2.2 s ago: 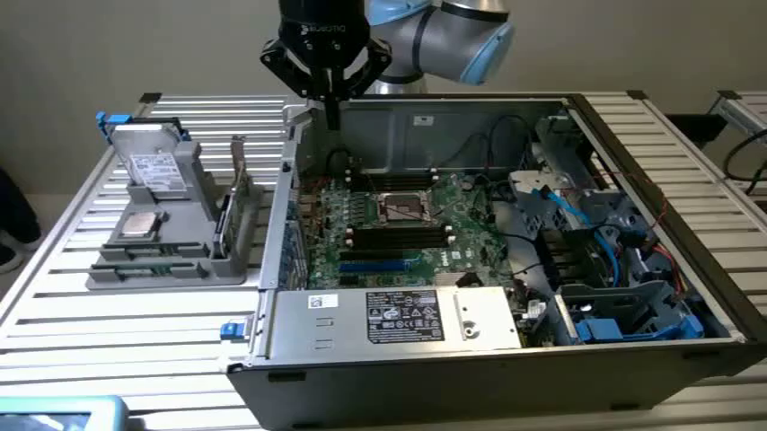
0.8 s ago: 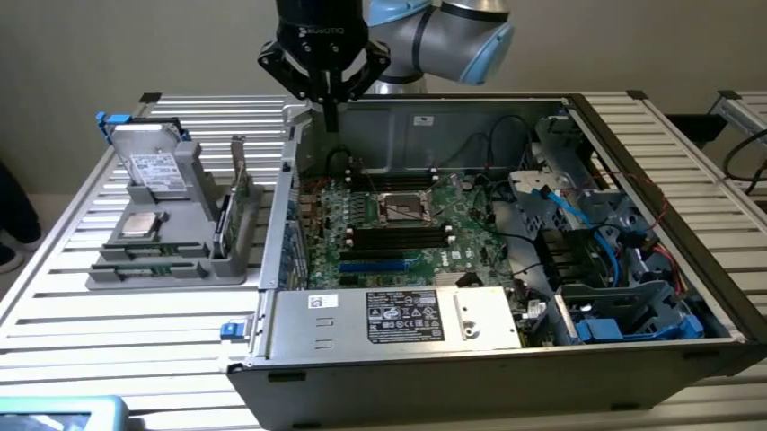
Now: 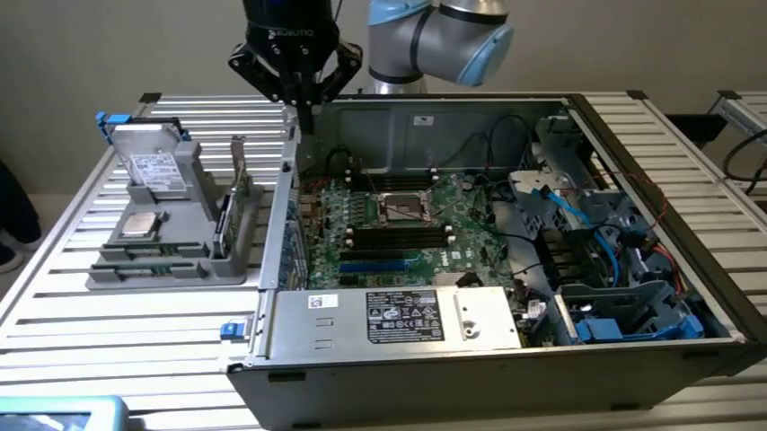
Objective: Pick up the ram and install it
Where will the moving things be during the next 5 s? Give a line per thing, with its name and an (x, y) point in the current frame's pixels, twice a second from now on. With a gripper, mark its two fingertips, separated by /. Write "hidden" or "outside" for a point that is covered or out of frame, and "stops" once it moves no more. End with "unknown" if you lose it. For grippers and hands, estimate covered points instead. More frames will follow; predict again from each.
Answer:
gripper: (309, 130)/(309, 130) (289, 132)/(288, 132) (268, 133)/(268, 133) (248, 137)/(247, 137) (231, 147)/(230, 147) (213, 156)/(213, 156) (194, 161)/(194, 161) (175, 165)/(174, 165) (155, 167)/(154, 167) (135, 168)/(134, 168) (121, 172)/(121, 172)

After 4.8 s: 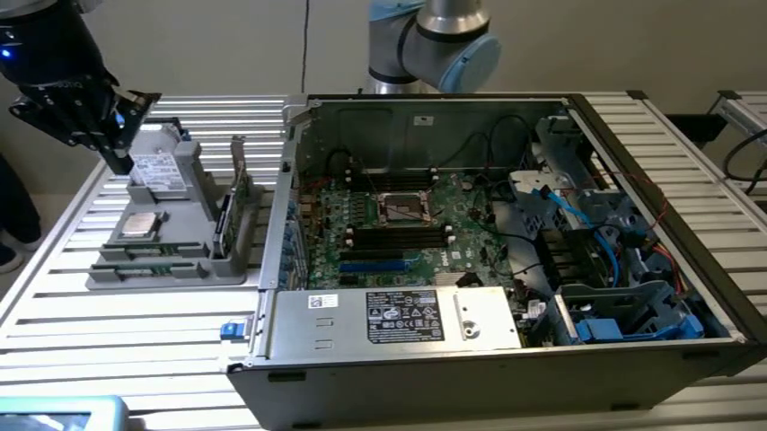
gripper: (125, 170)/(124, 170) (118, 175)/(118, 175) (117, 181)/(116, 181) (118, 185)/(117, 185) stops

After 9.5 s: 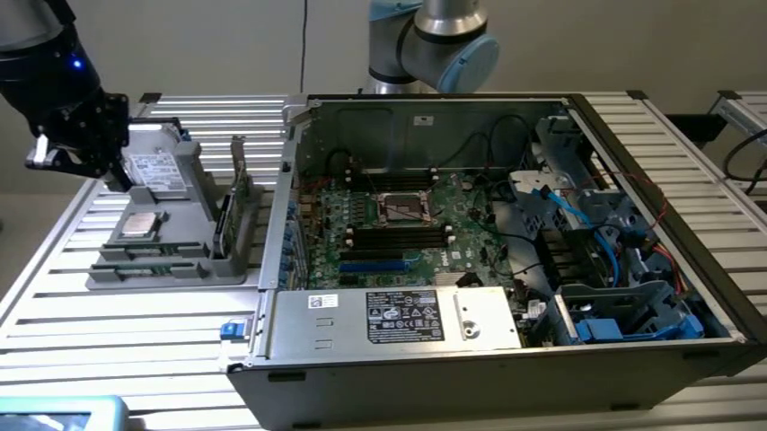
gripper: (121, 189)/(121, 189) (121, 189)/(121, 189) (122, 190)/(121, 190) (124, 189)/(120, 195) (126, 189)/(115, 207) (129, 194)/(117, 213) (131, 199)/(121, 219) (134, 204)/(124, 224) (134, 209)/(125, 228) (137, 212)/(128, 232) (139, 218)/(130, 238)

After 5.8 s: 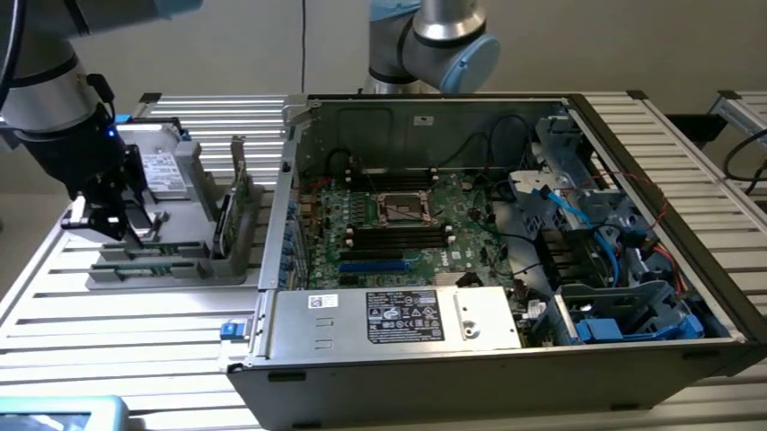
gripper: (143, 228)/(134, 248) (146, 233)/(137, 253) (152, 238)/(144, 258) (155, 242)/(147, 262) (157, 246)/(149, 266) (158, 251)/(150, 270) (160, 255)/(152, 274) (162, 257)/(154, 277) (161, 258)/(153, 278) (160, 260)/(153, 277) (158, 266)/(156, 269)

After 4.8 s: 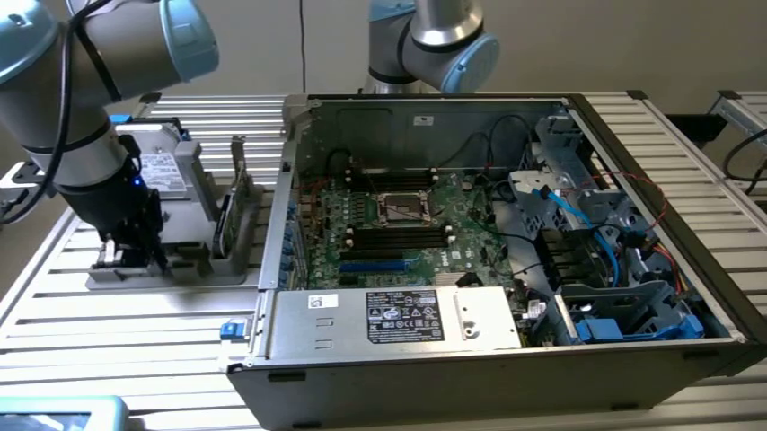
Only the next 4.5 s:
green RAM stick: (147, 271) (143, 263) (138, 256) (128, 246) (119, 236) (110, 226) (111, 215) (115, 204) (119, 194) (123, 183)
gripper: (159, 265)/(156, 272) (155, 263)/(155, 265) (148, 254)/(148, 256) (140, 245)/(139, 247) (132, 235)/(131, 237) (124, 225)/(123, 227) (124, 217)/(123, 219) (126, 208)/(125, 210) (132, 195)/(131, 197) (142, 181)/(141, 184)

